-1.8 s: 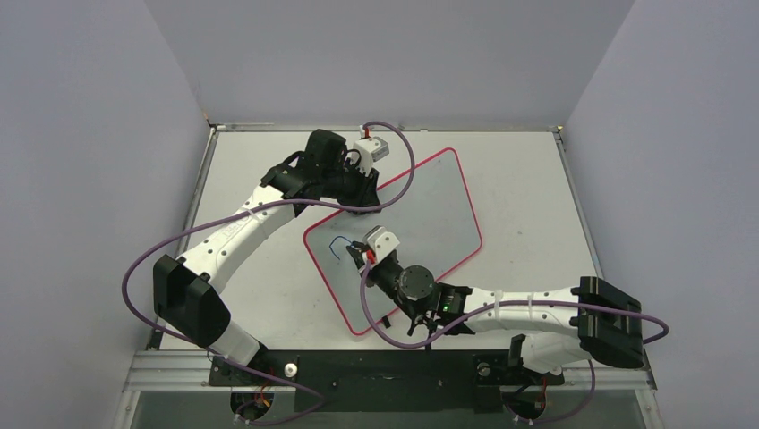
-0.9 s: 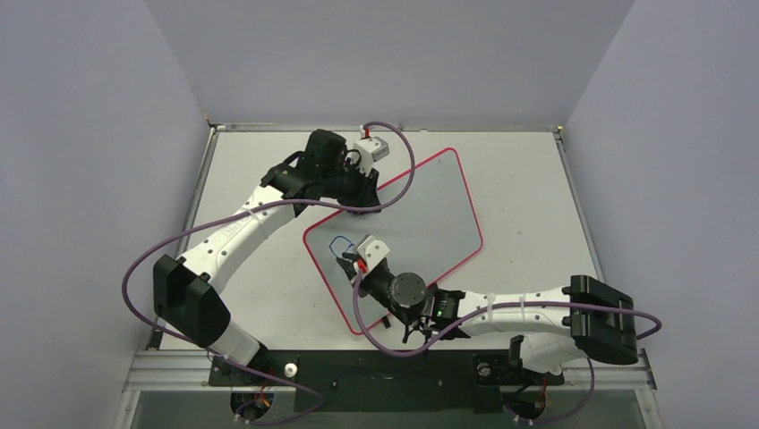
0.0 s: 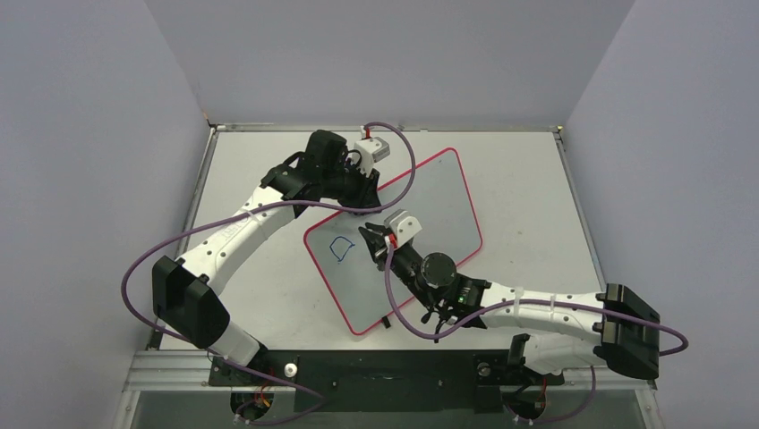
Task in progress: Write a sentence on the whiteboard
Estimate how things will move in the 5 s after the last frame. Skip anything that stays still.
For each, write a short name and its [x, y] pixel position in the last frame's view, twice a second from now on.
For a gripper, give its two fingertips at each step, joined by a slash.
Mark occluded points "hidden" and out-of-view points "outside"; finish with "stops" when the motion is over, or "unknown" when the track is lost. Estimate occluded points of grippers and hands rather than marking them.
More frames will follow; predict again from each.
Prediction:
blue marker pen: [370, 235] [363, 237] [362, 235] [364, 242] [368, 251] [364, 242] [371, 235] [378, 232] [381, 236] [373, 240] [373, 240]
robot's right gripper: [360, 227]/[364, 224] [354, 229]/[358, 226] [352, 226]/[356, 223] [358, 236]/[362, 233] [360, 245]/[363, 242] [357, 235]/[361, 232] [359, 224]/[363, 221] [365, 223]/[370, 220] [374, 226]/[378, 223] [363, 233]/[367, 230] [364, 232]/[367, 230]

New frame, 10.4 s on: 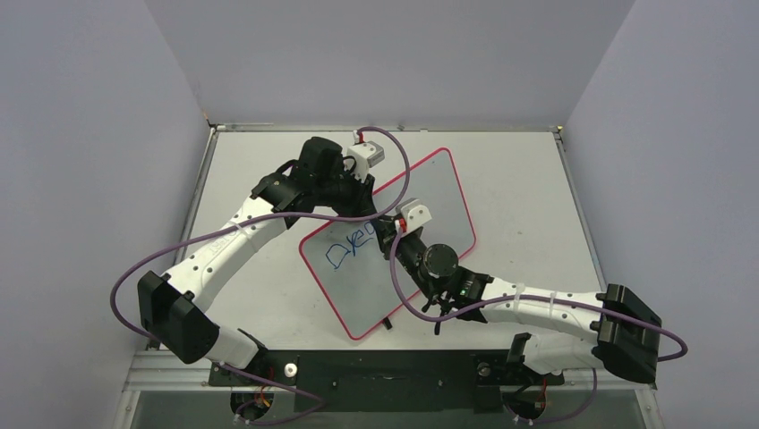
blue marker pen: [381, 226] [385, 231] [394, 236] [393, 231] [390, 225] [392, 227] [394, 230] [393, 226] [392, 220] stops
robot's right gripper: [372, 216]/[376, 214] [377, 222]/[381, 220] [386, 228]/[390, 226] [384, 220]/[389, 218] [382, 216]/[386, 214] [382, 215]/[386, 213] [386, 224]/[390, 222] [382, 218]/[387, 216] [383, 207]/[387, 205] [390, 217]/[394, 215] [387, 213]/[392, 211]

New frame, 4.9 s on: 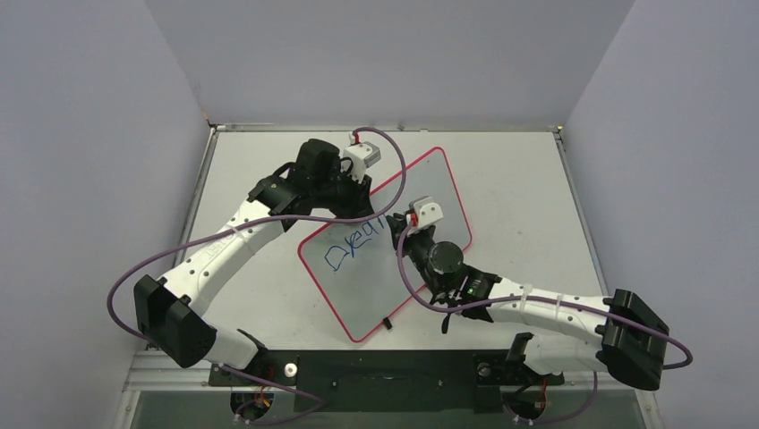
blue marker pen: [396, 223] [396, 213] [401, 214] [407, 217] [417, 207] [415, 198] [411, 196] [410, 201] [411, 203] [416, 203] [419, 205]
robot's right gripper: [389, 215]/[393, 213] [387, 203]/[391, 201] [393, 206]/[397, 204] [398, 213]/[402, 212] [410, 197]/[414, 196] [407, 188]/[411, 187] [402, 189]/[406, 188] [398, 192]/[402, 191] [402, 197]/[406, 196] [408, 196]/[412, 195] [410, 198]/[414, 197]

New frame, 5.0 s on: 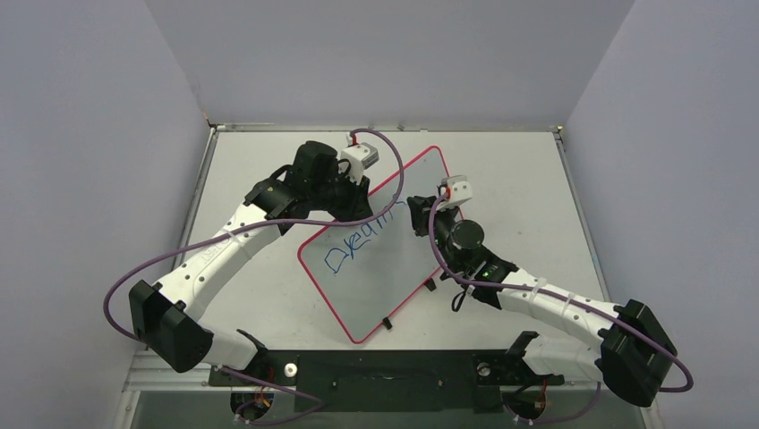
blue marker pen: [419, 205] [419, 206] [412, 213] [424, 210] [419, 230] [393, 258] [367, 285] [351, 304] stops
robot's right gripper: [410, 198]/[414, 197] [409, 200]/[413, 199] [402, 206]/[406, 205] [414, 201]/[418, 200] [408, 223]/[412, 221] [365, 263]/[367, 259] [340, 299]/[342, 294] [336, 296]/[338, 292] [335, 293]/[338, 289] [344, 298]/[346, 294] [345, 299]/[347, 295]

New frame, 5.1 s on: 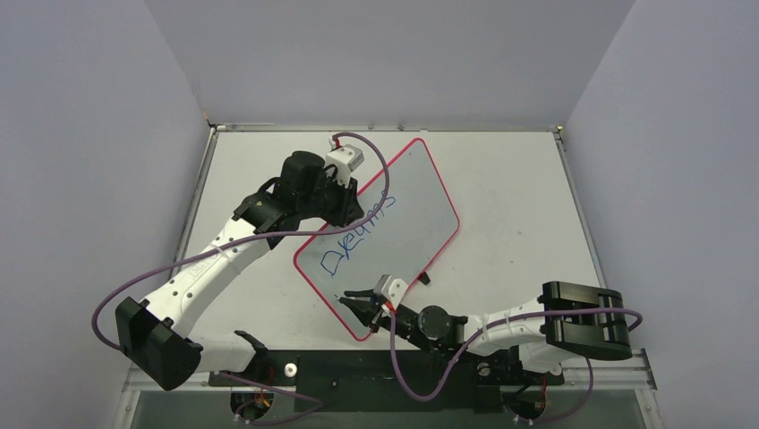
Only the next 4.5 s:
blue marker pen: [353, 302] [350, 299] [352, 300] [355, 300] [353, 296] [355, 294] [358, 291] [359, 277] [362, 265] [362, 264]
robot's right gripper: [341, 296]/[343, 291] [338, 292]/[341, 288] [341, 293]/[344, 289] [344, 296]/[347, 292] [339, 286]/[342, 282] [349, 289]/[352, 286] [346, 280]/[349, 276] [348, 267]/[352, 264] [351, 256]/[355, 252] [351, 256]/[355, 253]

